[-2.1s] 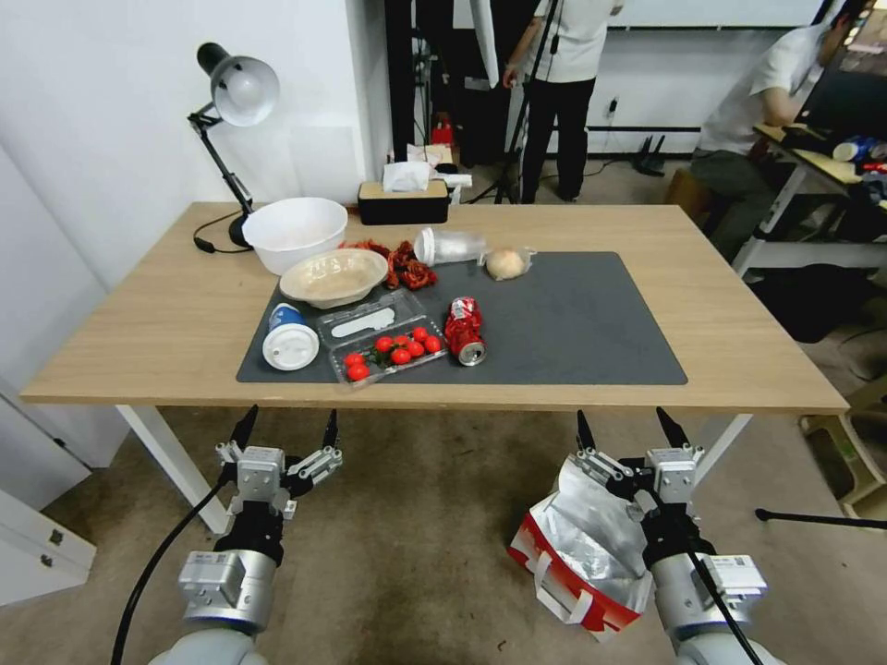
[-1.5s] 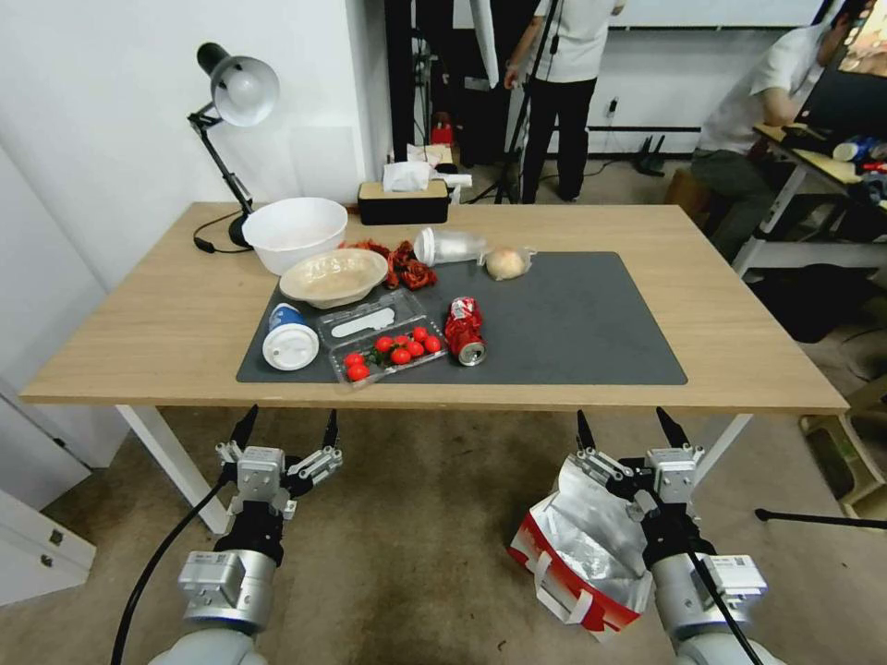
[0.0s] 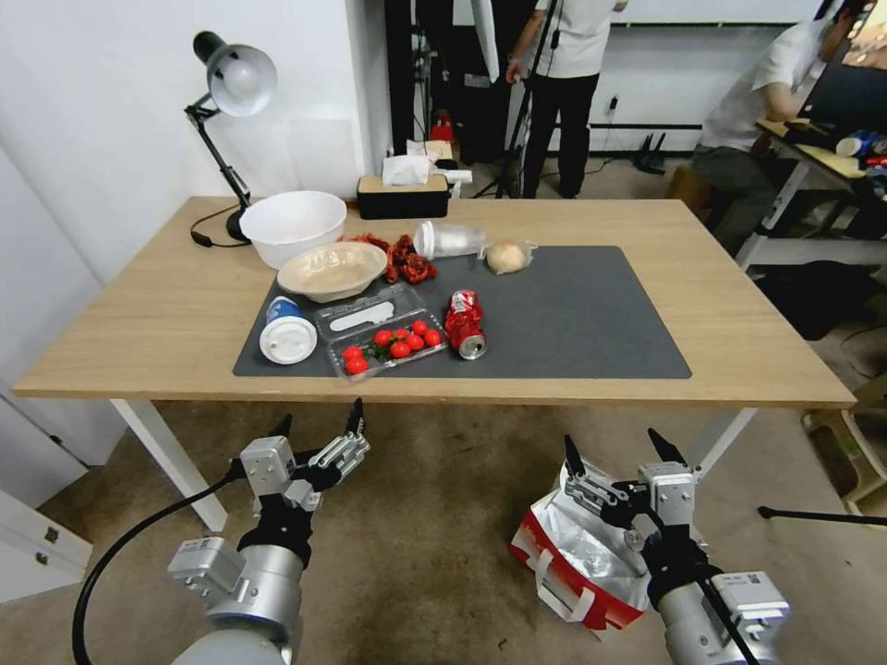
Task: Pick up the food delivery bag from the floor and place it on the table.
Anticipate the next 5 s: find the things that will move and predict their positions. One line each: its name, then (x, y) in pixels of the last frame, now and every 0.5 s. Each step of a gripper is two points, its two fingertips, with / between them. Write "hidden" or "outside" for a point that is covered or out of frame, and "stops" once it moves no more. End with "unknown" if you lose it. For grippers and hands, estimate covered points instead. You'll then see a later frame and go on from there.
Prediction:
red and white insulated delivery bag: (585, 547) (586, 543) (590, 539) (594, 536) (598, 532) (603, 529) (607, 525) (610, 521) (614, 517) (619, 512) (622, 508)

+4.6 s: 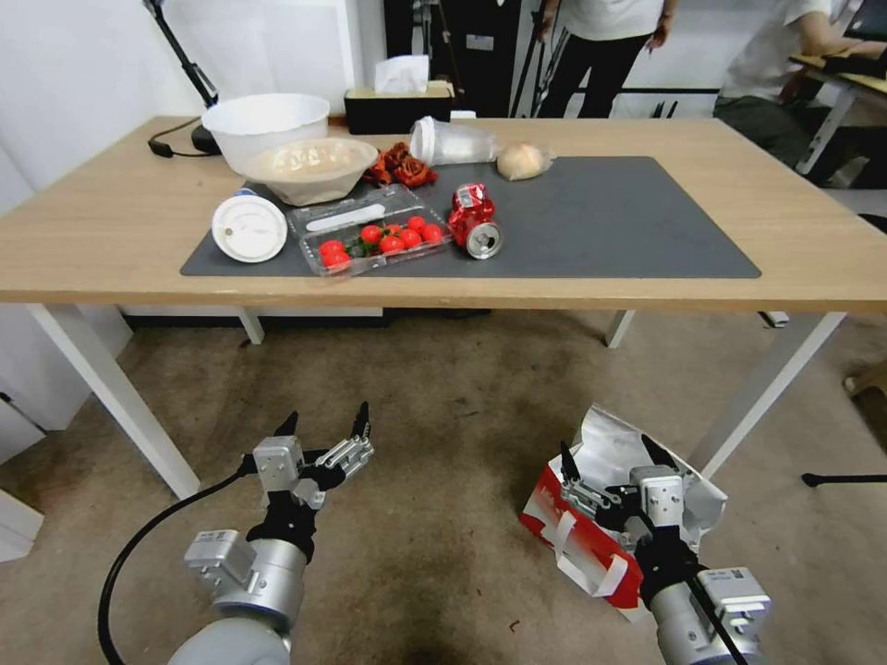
red and white insulated delivery bag: (619, 511) (623, 507) (626, 504) (631, 500) (636, 494) (642, 489) (646, 484) stops
robot's right gripper: (643, 437)/(564, 444) (642, 438)/(564, 444) (642, 438)/(564, 444) (642, 438)/(564, 444) (640, 440)/(562, 446) (638, 440)/(561, 447) (638, 440)/(561, 447) (638, 440)/(561, 446) (635, 438)/(559, 445) (717, 386)/(655, 409) (762, 382)/(710, 410)

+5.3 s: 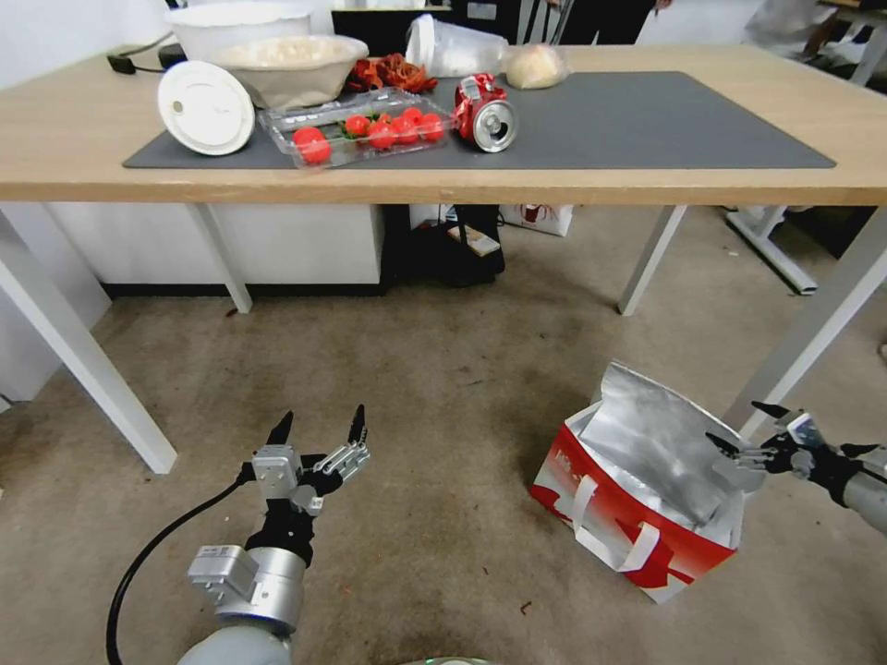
red and white insulated delivery bag: (649, 481) (649, 481) (647, 481) (643, 483) (616, 495) (578, 508) (539, 522) (499, 536) (494, 547) (487, 556) (482, 557)
robot's left gripper: (295, 413)/(363, 407) (292, 415)/(361, 408) (290, 414)/(359, 408) (289, 414)/(358, 407) (287, 412)/(357, 405) (283, 409)/(353, 401) (273, 404)/(344, 395) (275, 401)/(345, 393) (274, 401)/(343, 390) stops
robot's right gripper: (752, 406)/(707, 436) (720, 415)/(686, 441) (711, 430)/(699, 439) (700, 436)/(700, 436) (667, 414)/(667, 414) (603, 396)/(603, 396) (570, 389)/(569, 389) (553, 404)/(553, 404) (547, 418)/(547, 418) (539, 424)/(539, 424) (537, 426)/(537, 426)

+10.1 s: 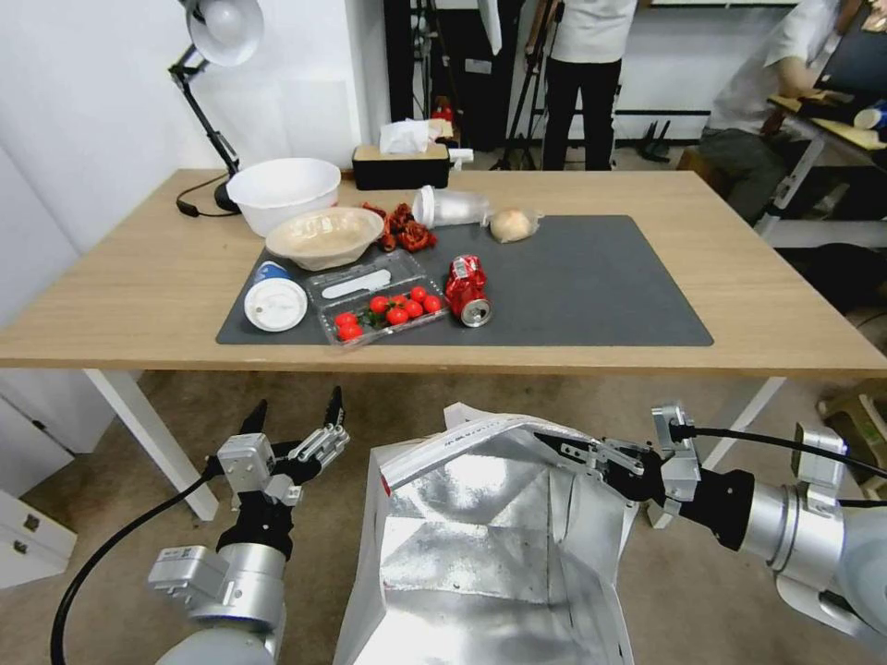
red and white insulated delivery bag: (491, 561) (491, 561) (491, 561) (491, 561) (491, 561) (499, 552) (515, 512) (530, 442) (546, 371) (586, 293) (626, 232)
robot's right gripper: (541, 435)/(540, 435) (540, 435)/(540, 436) (541, 436)/(540, 436) (540, 436)/(540, 436) (539, 438)/(539, 438) (547, 420)/(547, 420) (568, 385)/(568, 385) (602, 327)/(601, 327) (651, 200)/(651, 200) (671, 140)/(671, 140) (719, 132)/(718, 132)

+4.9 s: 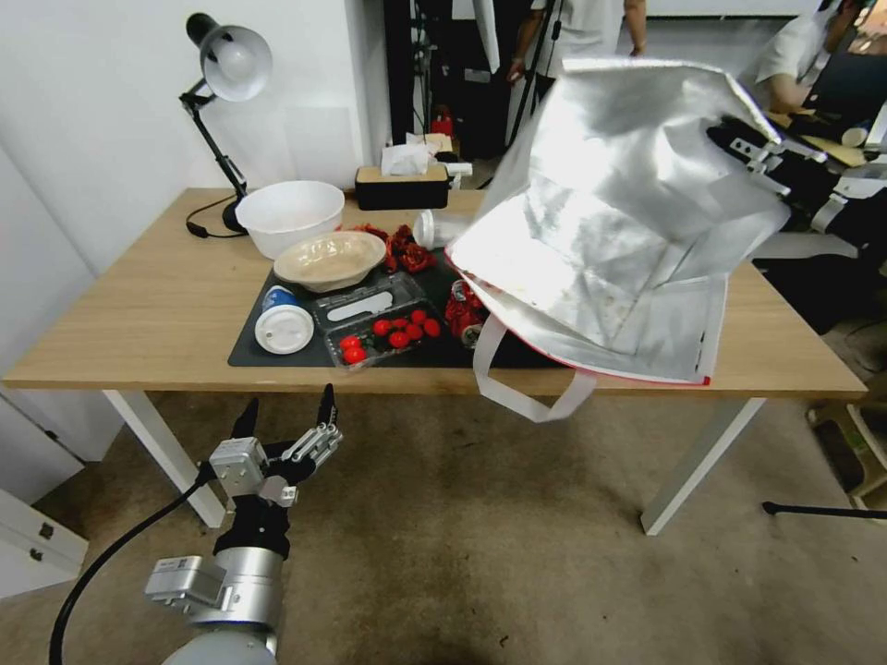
red and white insulated delivery bag: (618, 230) (657, 238) (672, 238) (669, 238) (666, 237) (669, 231) (671, 229) (696, 230) (711, 241) stops
robot's right gripper: (712, 128)/(712, 128) (755, 171)/(755, 171) (776, 192)/(775, 192) (761, 198)/(761, 197) (761, 201)/(761, 201) (768, 188)/(736, 172) (793, 174)/(734, 159) (828, 134)/(751, 138) (835, 124)/(755, 131) (827, 126)/(748, 133) (808, 133)/(731, 138)

